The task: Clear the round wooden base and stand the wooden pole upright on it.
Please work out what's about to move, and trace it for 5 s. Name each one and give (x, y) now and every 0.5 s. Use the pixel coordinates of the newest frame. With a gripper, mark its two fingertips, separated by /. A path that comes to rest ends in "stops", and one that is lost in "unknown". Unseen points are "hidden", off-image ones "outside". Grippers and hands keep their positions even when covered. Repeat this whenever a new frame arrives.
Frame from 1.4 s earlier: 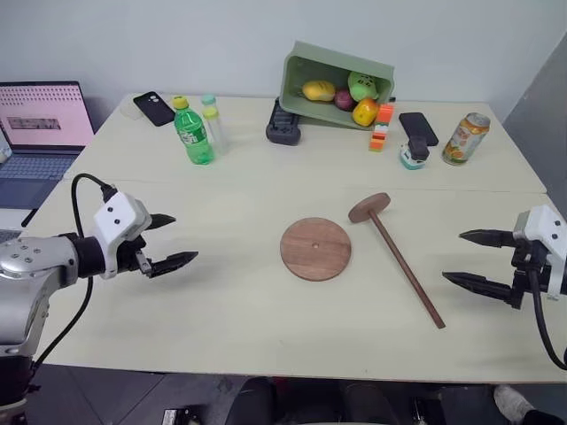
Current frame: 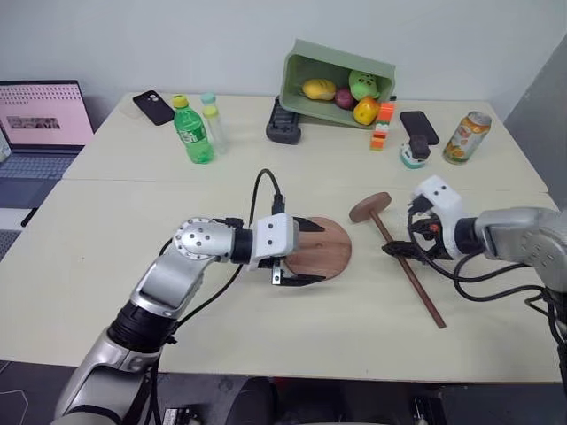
wooden pole with round cap: (395, 250) (395, 250) (397, 249) (378, 191) (345, 117) (326, 136) (318, 155) (311, 166) (308, 171) stops
left gripper: (325, 229)/(326, 278) (328, 235)/(332, 282) (327, 239)/(333, 285) (300, 218)/(312, 262) (258, 215)/(270, 258) (258, 225)/(265, 269) stops
right gripper: (386, 243)/(382, 249) (384, 243)/(380, 250) (384, 239)/(379, 248) (366, 190)/(361, 196) (326, 138)/(319, 146) (309, 154)/(302, 163) (302, 170)/(296, 178) (298, 180)/(291, 187) (296, 185)/(289, 191) stops

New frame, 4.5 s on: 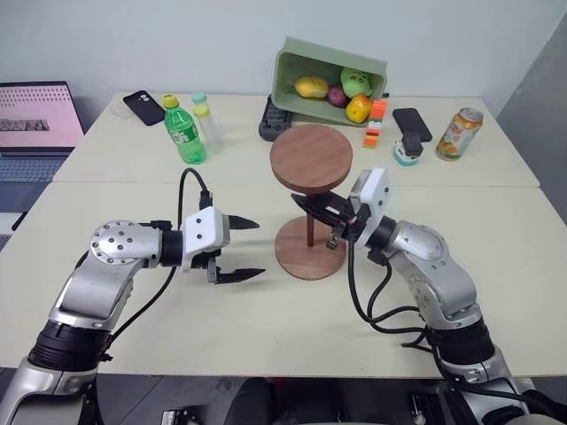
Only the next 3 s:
right gripper: (298, 188)/(291, 194) (297, 184)/(289, 191) (300, 184)/(293, 191) (303, 184)/(297, 191) (306, 183)/(300, 190) (310, 205)/(300, 218) (314, 220)/(298, 239)

